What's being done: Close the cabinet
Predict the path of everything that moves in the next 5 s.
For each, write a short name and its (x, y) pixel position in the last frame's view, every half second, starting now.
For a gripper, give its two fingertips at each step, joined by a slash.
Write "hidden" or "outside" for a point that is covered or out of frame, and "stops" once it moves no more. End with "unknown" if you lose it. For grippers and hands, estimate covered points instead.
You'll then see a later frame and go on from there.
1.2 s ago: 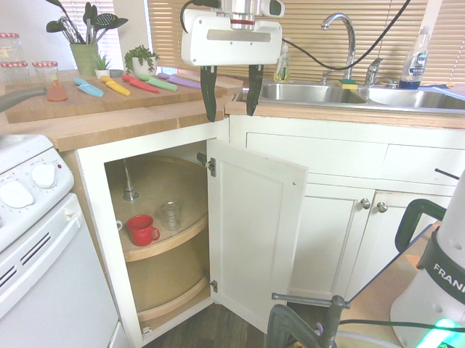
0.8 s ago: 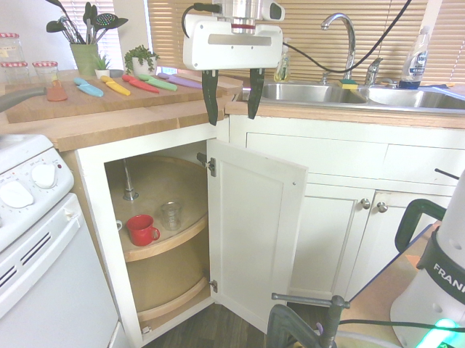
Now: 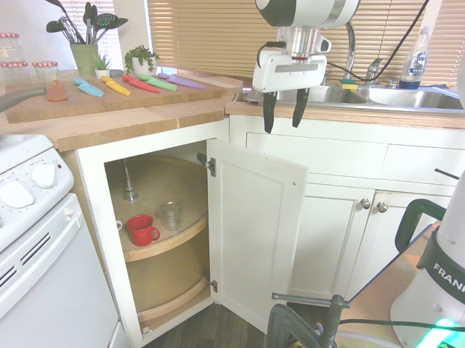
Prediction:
white cabinet door: (253, 233) (253, 233) (253, 233) (253, 233) (253, 233) (253, 233) (253, 233) (253, 233) (251, 236) (241, 242) (216, 248)
robot gripper: (268, 133)/(295, 127) (275, 144)/(299, 140) (279, 152)/(300, 148) (276, 159)/(296, 157) (275, 164)/(291, 163) (276, 164)/(288, 163) (278, 165)/(285, 164) (278, 168)/(280, 168) (271, 173)/(274, 172) (256, 177)/(259, 175) (226, 181)/(230, 179)

